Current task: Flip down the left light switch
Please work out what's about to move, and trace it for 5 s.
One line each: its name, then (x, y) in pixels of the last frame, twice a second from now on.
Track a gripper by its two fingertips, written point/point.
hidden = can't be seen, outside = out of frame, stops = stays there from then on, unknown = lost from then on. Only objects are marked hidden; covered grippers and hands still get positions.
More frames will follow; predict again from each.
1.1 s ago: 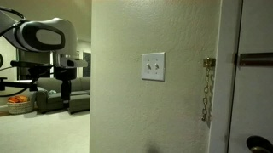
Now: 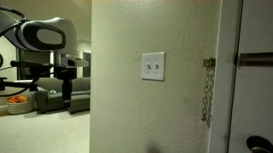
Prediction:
gripper: (68, 107)/(69, 100) (79, 107)/(79, 100) (93, 106)/(90, 100) (110, 105)/(100, 101) (114, 104)/(103, 100) (116, 103)/(106, 99) (134, 95)/(121, 93) (142, 86)/(133, 85) (143, 74)/(138, 74) (146, 64)/(139, 64) (144, 61)/(141, 61)

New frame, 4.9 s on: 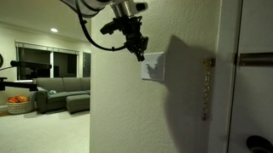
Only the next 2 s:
gripper: (143, 61)/(141, 61) (146, 61)/(142, 61) (146, 66)/(145, 66) (146, 72)/(146, 72) (145, 79)/(141, 78)

